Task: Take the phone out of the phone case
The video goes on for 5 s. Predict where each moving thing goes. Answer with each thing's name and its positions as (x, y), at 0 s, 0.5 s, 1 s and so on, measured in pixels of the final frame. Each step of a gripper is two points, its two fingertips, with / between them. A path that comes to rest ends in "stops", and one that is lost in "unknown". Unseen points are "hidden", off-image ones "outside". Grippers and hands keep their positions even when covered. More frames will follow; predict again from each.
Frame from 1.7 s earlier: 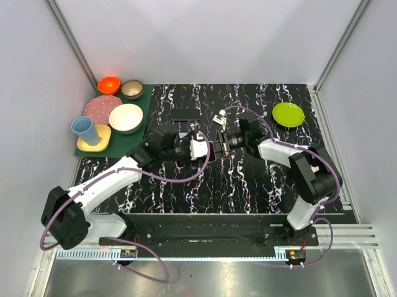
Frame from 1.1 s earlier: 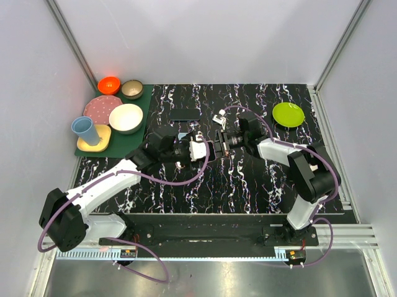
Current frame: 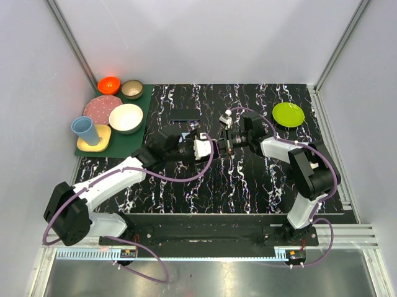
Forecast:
pale pink phone case: (205, 150) (206, 150) (206, 149) (206, 149) (207, 147) (212, 143) (225, 135) (248, 130) (275, 119) (290, 115) (288, 117)
black phone with red edge: (204, 151) (204, 150) (205, 150) (205, 150) (204, 150) (203, 150) (200, 148) (199, 140) (215, 128) (228, 118) (234, 114)
robot's left gripper: (206, 143)/(210, 165) (207, 142)/(211, 162) (207, 143)/(211, 160) (208, 144)/(211, 161) (206, 142)/(210, 159) (208, 145)/(212, 162) (205, 142)/(210, 159) (203, 136)/(208, 152) (222, 116)/(225, 131) (236, 111)/(237, 125) (241, 108)/(241, 122)
robot's right gripper: (208, 156)/(208, 157) (208, 155)/(209, 156) (208, 155)/(209, 156) (209, 156)/(209, 157) (210, 155)/(210, 155) (213, 150)/(214, 150) (233, 135)/(234, 135) (252, 135)/(253, 135) (287, 121)/(288, 122) (294, 121)/(295, 121) (292, 122)/(293, 123)

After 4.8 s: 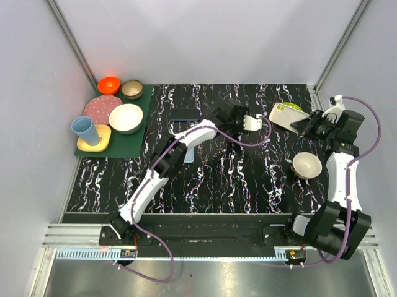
pale pink phone case: (288, 118) (288, 116) (288, 115) (288, 114) (287, 114) (287, 114) (287, 114) (287, 115) (282, 121) (270, 127) (243, 136)
robot's left gripper: (241, 111)/(241, 125) (240, 106)/(240, 119) (240, 102)/(241, 120) (232, 104)/(232, 122) (225, 103)/(226, 121) (225, 101)/(226, 119) (224, 101)/(225, 119) (223, 101)/(224, 118) (213, 106)/(219, 126) (190, 109)/(201, 128) (154, 122)/(169, 137)
robot's right gripper: (292, 124)/(293, 125) (292, 122)/(293, 123) (292, 122)/(293, 122) (292, 122)/(293, 122) (291, 122)/(292, 123) (291, 122)/(292, 123) (291, 122)/(292, 123) (291, 122)/(292, 123) (291, 125)/(292, 126) (277, 132)/(278, 132) (250, 131)/(251, 129)

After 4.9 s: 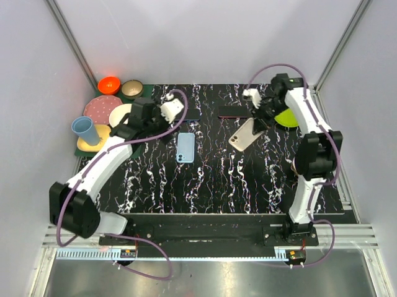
pale pink phone case: (245, 134) (239, 141) (239, 148) (236, 149) (235, 148) (234, 148) stops
robot's left gripper: (161, 117)/(175, 134) (148, 131)/(164, 145) (147, 130)/(163, 143) (146, 131)/(163, 144) (145, 132)/(162, 144) (145, 131)/(162, 143) (145, 131)/(162, 143) (145, 131)/(162, 143) (144, 131)/(161, 143) (142, 130)/(159, 141) (130, 126)/(150, 137)
robot's right gripper: (254, 134)/(255, 133) (244, 137)/(244, 135) (244, 144)/(243, 143) (241, 145)/(241, 143) (241, 144)/(241, 140) (239, 144)/(238, 135) (238, 144)/(237, 132) (237, 143)/(238, 129) (235, 141)/(236, 126) (237, 147)/(243, 129) (261, 134)/(278, 119)

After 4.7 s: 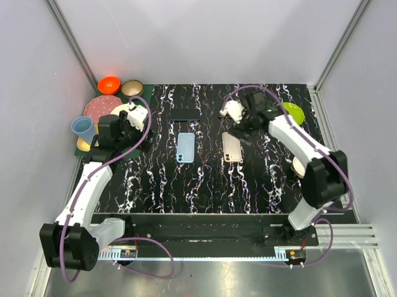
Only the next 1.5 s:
robot's left gripper: (136, 128)/(155, 139) (121, 126)/(143, 136) (98, 133)/(123, 138) (97, 134)/(122, 139)
robot's right gripper: (244, 140)/(254, 122) (274, 133)/(295, 121) (296, 128)/(325, 125) (307, 123)/(336, 126)

